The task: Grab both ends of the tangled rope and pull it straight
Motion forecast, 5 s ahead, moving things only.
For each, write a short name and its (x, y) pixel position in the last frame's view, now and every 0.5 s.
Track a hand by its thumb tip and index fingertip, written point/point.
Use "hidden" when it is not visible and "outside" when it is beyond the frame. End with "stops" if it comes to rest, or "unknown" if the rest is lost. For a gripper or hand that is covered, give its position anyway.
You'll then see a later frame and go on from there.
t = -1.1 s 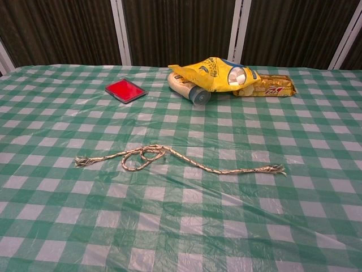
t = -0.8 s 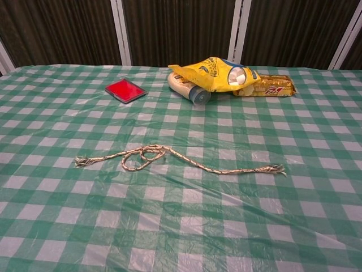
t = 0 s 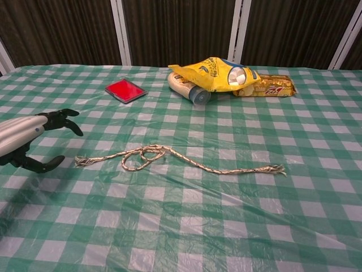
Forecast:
beige braided rope: (174, 159) (174, 159) (174, 159) (174, 159) (174, 159) (173, 160) (169, 161) (166, 161) stops
left robot hand: (64, 157)/(82, 135) (83, 162)/(93, 148) (94, 166)/(98, 159) (94, 165)/(99, 158) (93, 164)/(97, 158) (89, 161)/(91, 159) (81, 158)/(83, 156) (78, 156)/(80, 154) (77, 154)/(79, 152) (77, 154)/(79, 152) (75, 152)/(76, 150)
right robot hand: outside outside outside outside outside outside (359, 190)/(319, 146) (267, 169)/(257, 158) (255, 169)/(249, 164) (253, 169)/(252, 166) (257, 167)/(256, 164)

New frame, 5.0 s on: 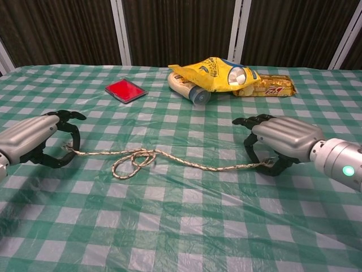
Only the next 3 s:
beige braided rope: (164, 160) (175, 156) (187, 134) (193, 135) (195, 153) (197, 159) (198, 158)
left robot hand: (75, 152)/(76, 150) (40, 134)/(41, 131) (7, 134)/(8, 131) (8, 138)/(10, 135) (14, 145)/(15, 143) (17, 150)/(15, 135) (16, 147)/(10, 114)
right robot hand: (257, 167)/(256, 164) (308, 134)/(309, 130) outside outside outside outside outside

